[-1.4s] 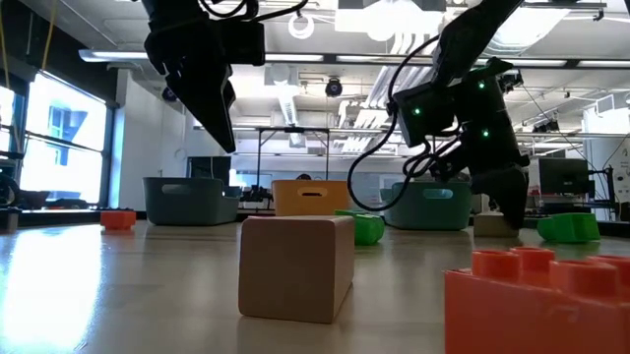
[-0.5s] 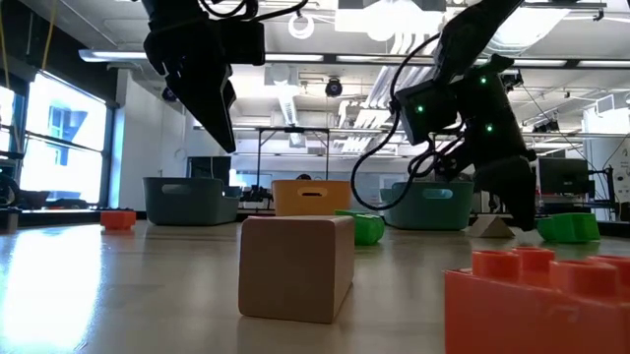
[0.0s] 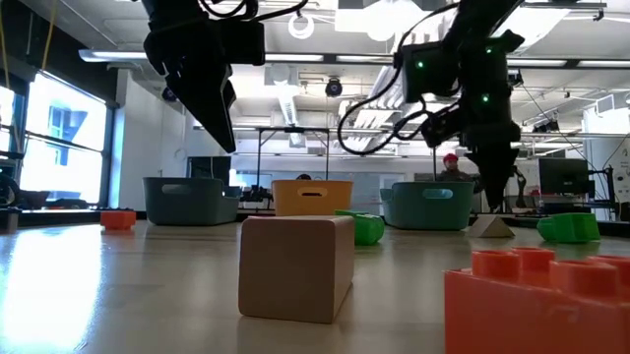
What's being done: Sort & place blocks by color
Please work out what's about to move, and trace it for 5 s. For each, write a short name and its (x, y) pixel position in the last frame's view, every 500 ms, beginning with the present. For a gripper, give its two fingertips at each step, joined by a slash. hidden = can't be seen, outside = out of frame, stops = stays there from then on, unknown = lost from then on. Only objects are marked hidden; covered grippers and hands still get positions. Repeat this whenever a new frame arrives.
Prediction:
wooden triangular block: (490, 227) (490, 227) (490, 227) (491, 228) (481, 222) (449, 207) (406, 173) (413, 162) hidden hidden hidden
robot's left gripper: (232, 151)/(228, 147) (232, 150)/(228, 147) (232, 151)/(228, 147) (232, 151)/(228, 147) (232, 150)/(228, 147) (234, 150)/(226, 147) (257, 139)/(242, 142) (274, 138)/(263, 143) (278, 139)/(267, 143) (286, 133)/(269, 138) (287, 132)/(267, 136)
robot's right gripper: (493, 206)/(492, 203) (491, 208)/(478, 204) (491, 215)/(474, 210) (499, 234)/(482, 228) (495, 233)/(489, 231) (457, 215)/(454, 213) (403, 173)/(404, 170) (410, 159)/(413, 155) (417, 183)/(421, 181) (419, 189)/(426, 188) (414, 183)/(423, 182)

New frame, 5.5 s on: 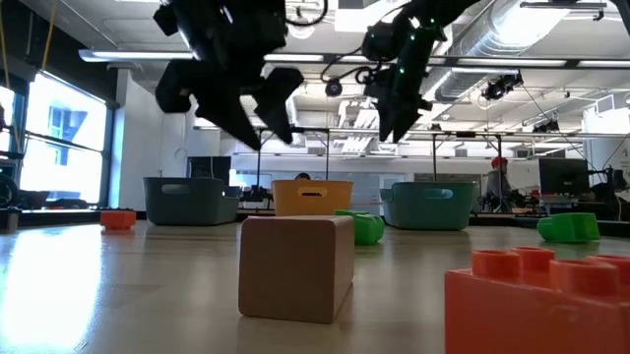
long red toy brick: hidden hidden hidden hidden hidden (301, 179) (317, 144) (311, 150) (305, 170) (304, 176) hidden
robot's left gripper: (288, 142)/(262, 148) (282, 205)/(252, 212) (289, 215)/(260, 224) (285, 235)/(260, 243) (284, 227)/(275, 229) (301, 186)/(295, 188) (328, 141)/(329, 143) (307, 157)/(311, 156) (305, 175)/(310, 174) (295, 185)/(300, 184) (297, 184)/(303, 183)
robot's right gripper: (383, 142)/(394, 142) (376, 137)/(387, 137) (380, 138)/(390, 138) (379, 135)/(388, 136) (384, 134)/(391, 134) (392, 120)/(398, 120) (401, 121)/(405, 127) (377, 132)/(380, 143) (371, 154)/(368, 163) (372, 151)/(353, 156) (369, 173)/(347, 177)

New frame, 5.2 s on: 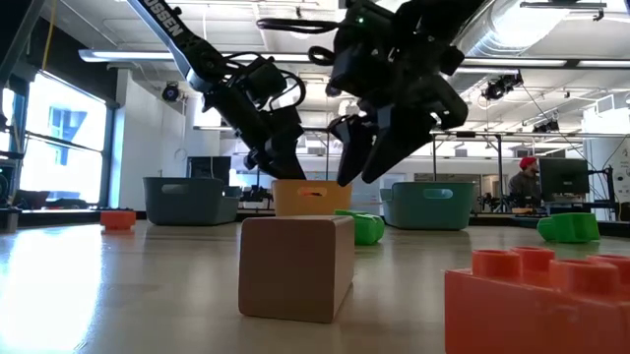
green toy brick: (358, 227) (358, 227) (367, 228) (379, 229) (378, 229) (376, 228) (357, 214) (327, 186) (308, 155) (305, 133) (304, 123)
robot's left gripper: (297, 184)/(304, 182) (298, 170)/(305, 168) (288, 131)/(294, 126) (285, 130)/(291, 125) (285, 130)/(291, 125) (284, 131)/(290, 127) (284, 133)/(289, 128) (268, 134)/(271, 131) (256, 108)/(254, 106) (249, 103)/(245, 100) (246, 107)/(255, 96)
robot's right gripper: (364, 182)/(342, 184) (366, 188)/(341, 189) (377, 217)/(349, 217) (387, 225)/(361, 225) (390, 231)/(377, 231) (378, 227)/(373, 227) (362, 211)/(359, 211) (325, 176)/(323, 176) (306, 148)/(305, 148) (308, 125)/(308, 125) (307, 120)/(307, 120)

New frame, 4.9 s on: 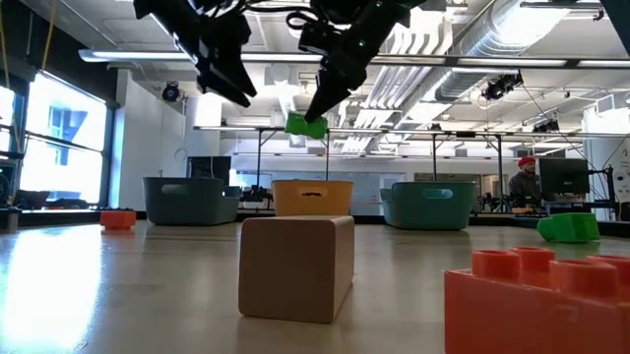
green toy brick: (306, 126) (293, 111) (282, 97) (275, 87) (274, 86) (274, 86) (270, 92) (245, 121) (217, 148) (212, 156) (206, 163)
robot's left gripper: (249, 105)/(254, 97) (246, 107)/(260, 90) (257, 97)/(270, 76) (259, 94)/(270, 72) (259, 94)/(270, 73) (264, 87)/(268, 77) (262, 90)/(265, 83) (229, 116)/(234, 115) (209, 145)/(213, 146) (200, 155)/(204, 156) (197, 156)/(202, 157)
robot's right gripper: (308, 121)/(308, 121) (292, 106)/(292, 105) (283, 95)/(283, 93) (276, 83)/(276, 82) (274, 80)/(274, 79) (274, 80)/(275, 79) (274, 83)/(277, 79) (292, 105)/(297, 101) (289, 106)/(298, 114) (292, 169)/(311, 175) (312, 193)/(335, 194)

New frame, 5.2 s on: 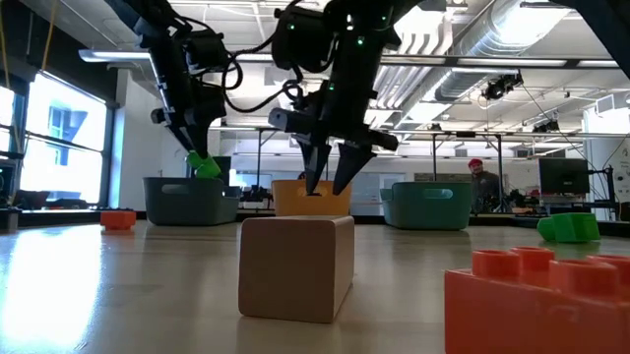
wooden rectangular block: hidden hidden hidden hidden (329, 211) (359, 167) (401, 151) (418, 165) (415, 177) hidden hidden
robot's left gripper: (196, 156)/(202, 157) (193, 155)/(202, 157) (208, 132)/(217, 132) (209, 128)/(218, 128) (207, 132)/(216, 132) (213, 134)/(219, 133) (209, 132)/(211, 131) (165, 157)/(163, 158) (143, 170)/(146, 171) (131, 171)/(128, 173) (127, 192)/(120, 196)
robot's right gripper: (311, 191)/(334, 193) (309, 189)/(332, 190) (309, 220)/(333, 220) (306, 235)/(325, 234) (322, 221)/(326, 221) (358, 170)/(361, 169) (407, 156)/(409, 154) (421, 175)/(422, 173) (414, 186)/(416, 185) (409, 190)/(416, 189) (407, 181)/(417, 180)

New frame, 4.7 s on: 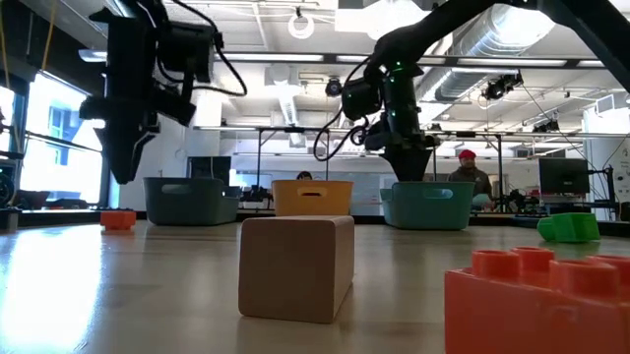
small red toy brick: (118, 220) (118, 220) (118, 220) (119, 220) (121, 218) (128, 205) (164, 173) (234, 134) (271, 111) (281, 99) (288, 89)
robot's left gripper: (130, 178)/(124, 181) (126, 196)/(119, 200) (120, 210)/(110, 215) (123, 221)/(112, 227) (122, 221)/(116, 224) (127, 211)/(122, 214) (159, 175)/(156, 177) (238, 140)/(239, 140) (274, 115)/(276, 115) (283, 103)/(285, 104) (292, 90)/(294, 91)
robot's right gripper: (408, 190)/(417, 188) (407, 180)/(416, 179) (406, 180)/(416, 179) (407, 180)/(416, 179) (407, 180)/(416, 179) (407, 180)/(416, 179) (407, 179)/(415, 177) (379, 144)/(388, 141) (339, 116)/(350, 118) (299, 86)/(311, 95) (286, 76)/(298, 86)

